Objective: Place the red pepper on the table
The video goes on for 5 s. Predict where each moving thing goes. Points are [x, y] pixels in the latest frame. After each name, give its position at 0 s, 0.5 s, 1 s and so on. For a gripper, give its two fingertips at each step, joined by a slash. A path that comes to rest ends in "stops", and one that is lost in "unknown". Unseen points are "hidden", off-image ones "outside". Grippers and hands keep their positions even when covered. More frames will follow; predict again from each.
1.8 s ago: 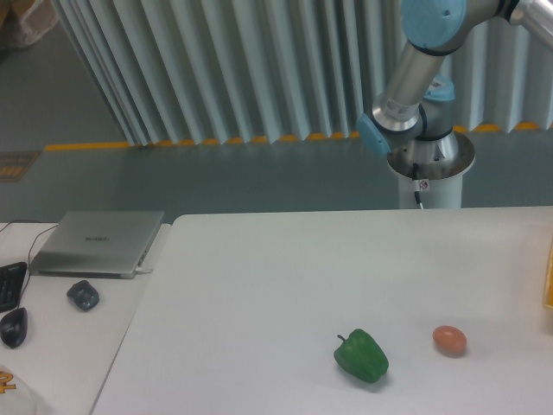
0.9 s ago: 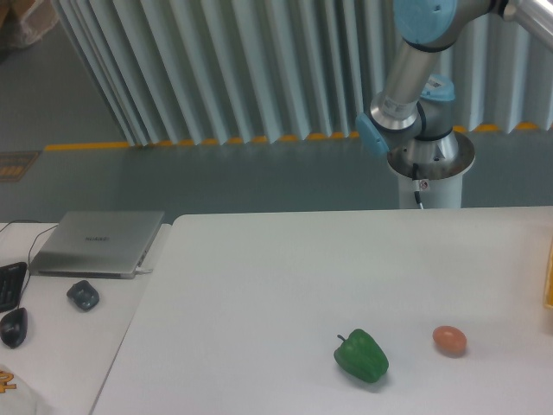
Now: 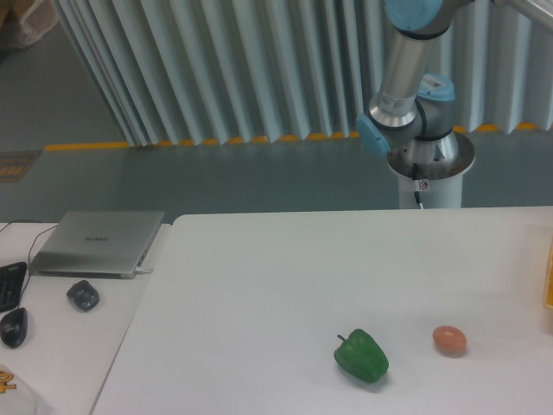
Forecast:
red pepper: hidden hidden [544, 268] [504, 281] [456, 288] [414, 294] [394, 313] [394, 322] [396, 330] [397, 335] [397, 335]
gripper: outside outside outside [524, 287]/[513, 271] [471, 292]/[463, 276] [424, 297]/[418, 281] [404, 315]/[395, 301] [403, 324]/[395, 309] [408, 332]/[389, 297] [410, 332]/[391, 297] [416, 330]/[397, 294]

